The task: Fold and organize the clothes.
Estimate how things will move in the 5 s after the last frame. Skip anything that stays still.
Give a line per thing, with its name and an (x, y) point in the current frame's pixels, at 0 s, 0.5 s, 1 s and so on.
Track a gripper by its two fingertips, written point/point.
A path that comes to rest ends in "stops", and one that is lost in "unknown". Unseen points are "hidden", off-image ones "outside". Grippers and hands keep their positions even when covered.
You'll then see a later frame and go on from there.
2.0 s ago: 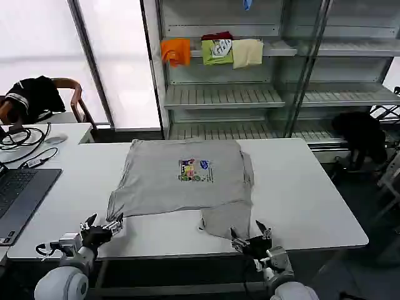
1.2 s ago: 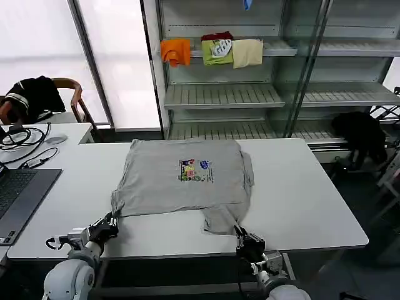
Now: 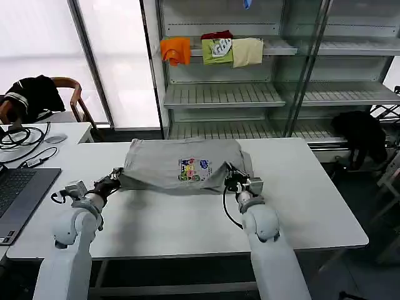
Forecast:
gray shirt: (188, 167) (187, 163) (187, 163) (187, 163) (187, 163) (187, 163) (186, 163) (185, 167) (186, 181) (185, 197) (184, 204)
robot's left gripper: (120, 166)/(120, 166) (119, 166)/(120, 166) (113, 167)/(131, 164) (108, 165)/(127, 162) (112, 174)/(131, 172) (126, 180)/(126, 180) (127, 182)/(127, 182) (123, 185)/(123, 185) (116, 203)/(116, 203) (106, 223)/(117, 223) (85, 228)/(110, 227)
robot's right gripper: (224, 154)/(224, 154) (221, 143)/(221, 143) (218, 137)/(237, 135) (222, 146)/(240, 143) (234, 169)/(251, 167) (243, 176)/(243, 176) (242, 176)/(242, 176) (245, 181)/(245, 181) (248, 201)/(248, 201) (246, 226)/(255, 225) (245, 220)/(268, 217)

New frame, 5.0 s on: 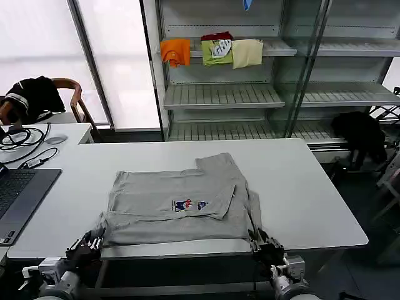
gray shirt: (184, 204) (184, 204) (184, 204) (184, 204) (184, 204) (184, 204) (184, 204) (181, 202) (179, 214) (180, 217) (181, 217)
robot's left gripper: (85, 228)/(110, 227) (86, 193)/(110, 191) (106, 166)/(126, 165) (115, 168)/(123, 168) (123, 172)/(123, 172) (125, 173)/(125, 173) (121, 170)/(121, 170) (116, 165)/(116, 165) (113, 185)/(113, 185) (103, 201)/(123, 202) (98, 207)/(119, 208)
robot's right gripper: (245, 220)/(268, 217) (237, 176)/(258, 173) (223, 151)/(241, 149) (217, 149)/(233, 147) (224, 156)/(224, 156) (223, 157)/(223, 157) (227, 152)/(227, 152) (234, 158)/(234, 158) (239, 184)/(239, 184) (234, 193)/(255, 188) (253, 192)/(275, 187)

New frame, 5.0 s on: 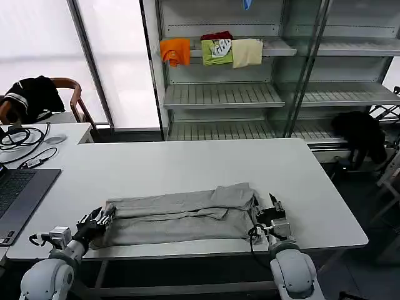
gray shirt: (181, 217) (181, 217) (181, 217) (178, 217) (108, 210) (113, 209) (131, 215) (132, 216) (137, 217) stops
robot's left gripper: (98, 207)/(119, 208) (107, 214)/(107, 214) (110, 217)/(110, 217) (105, 212)/(105, 212) (34, 179)/(34, 179) (78, 168)/(79, 168) (133, 185)/(133, 185) (149, 191)/(172, 198) (130, 182)/(154, 187) (95, 200)/(117, 200) (102, 209)/(102, 208)
robot's right gripper: (253, 192)/(275, 187) (266, 171)/(289, 170) (267, 162)/(291, 162) (267, 161)/(290, 161) (262, 165)/(284, 165) (264, 174)/(286, 174) (263, 179)/(284, 179) (263, 181)/(285, 180) (261, 180)/(282, 180) stops

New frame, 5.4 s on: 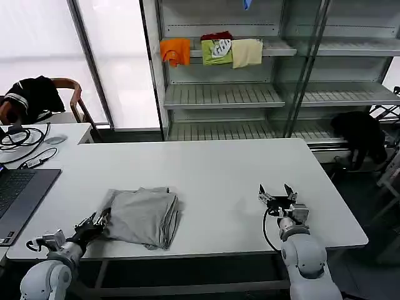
gray shirt: (138, 217) (120, 212) (71, 192) (69, 198) (117, 206) (149, 206) (157, 207) (161, 208) (165, 208) (173, 208) (183, 209)
robot's left gripper: (106, 210)/(107, 210) (98, 201)/(98, 201) (41, 164)/(41, 164) (73, 175)/(74, 175) (146, 193)/(146, 194) (180, 188)/(201, 197) (168, 176)/(190, 182) (126, 172)/(149, 174) (111, 173)/(135, 174) (106, 173)/(129, 174) (106, 177)/(130, 178)
robot's right gripper: (261, 181)/(283, 180) (261, 181)/(282, 180) (259, 184)/(280, 184) (268, 190)/(289, 190) (277, 193)/(298, 193) (260, 190)/(281, 190) (207, 196)/(225, 195) (179, 214)/(179, 214) (182, 210)/(182, 210) (210, 199)/(210, 199) (214, 212)/(233, 206)

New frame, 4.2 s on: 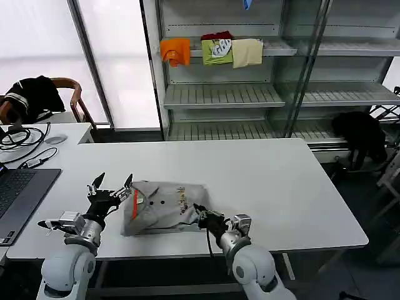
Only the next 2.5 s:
gray shirt: (166, 208) (177, 208) (187, 209) stops
robot's left gripper: (107, 172)/(131, 173) (107, 175)/(130, 176) (105, 177)/(129, 178) (104, 179)/(128, 180) (101, 187)/(124, 186) (97, 191)/(120, 189)
robot's right gripper: (193, 202)/(193, 202) (207, 204)/(227, 201) (218, 215)/(237, 207) (229, 193)/(251, 185) (273, 171)/(296, 166) (277, 171)/(300, 167)

